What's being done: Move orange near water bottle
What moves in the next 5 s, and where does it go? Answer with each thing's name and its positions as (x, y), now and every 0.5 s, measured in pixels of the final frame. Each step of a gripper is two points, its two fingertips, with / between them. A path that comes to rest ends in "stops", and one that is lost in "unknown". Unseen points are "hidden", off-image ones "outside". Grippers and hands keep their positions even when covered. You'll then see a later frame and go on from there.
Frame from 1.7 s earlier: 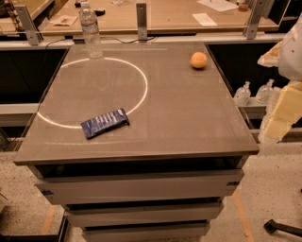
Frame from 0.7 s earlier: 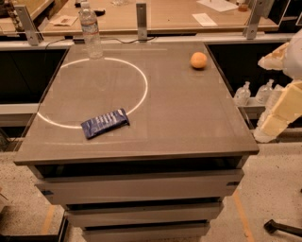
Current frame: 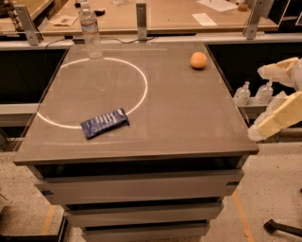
gripper with pale yellow fingers: (252, 134)/(259, 71) (233, 128)/(250, 73) (214, 121)/(241, 76) (201, 114)/(235, 76) (200, 103)/(233, 75) (200, 92)/(233, 71) (200, 84)/(232, 64) (196, 78)/(229, 58) (189, 75)/(221, 55) (182, 73)/(213, 53) (178, 73)/(208, 52)

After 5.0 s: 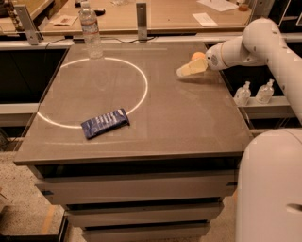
orange: (199, 60) (198, 60) (195, 61) (192, 60) (189, 52) (176, 44) (158, 41) (141, 41) (125, 45) (113, 48) (112, 49)
gripper with pale yellow fingers: (178, 73)/(208, 52) (181, 70)/(202, 54) (183, 69)/(194, 58) (183, 67)/(188, 57) (180, 59)/(185, 50) (167, 51)/(172, 43) (149, 48)/(155, 39) (131, 48)/(138, 39) (116, 52)/(122, 43) (105, 55)/(111, 46) (104, 56)/(110, 47)

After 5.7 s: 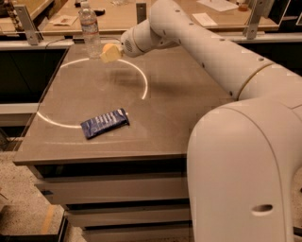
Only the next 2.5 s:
orange: (110, 51) (114, 50) (118, 49) (117, 48) (113, 47) (110, 46)
gripper with pale yellow fingers: (102, 57)/(108, 48) (105, 55)/(114, 46) (109, 53)/(118, 45) (107, 52)/(117, 45) (104, 51)/(113, 44) (101, 51)/(109, 43)

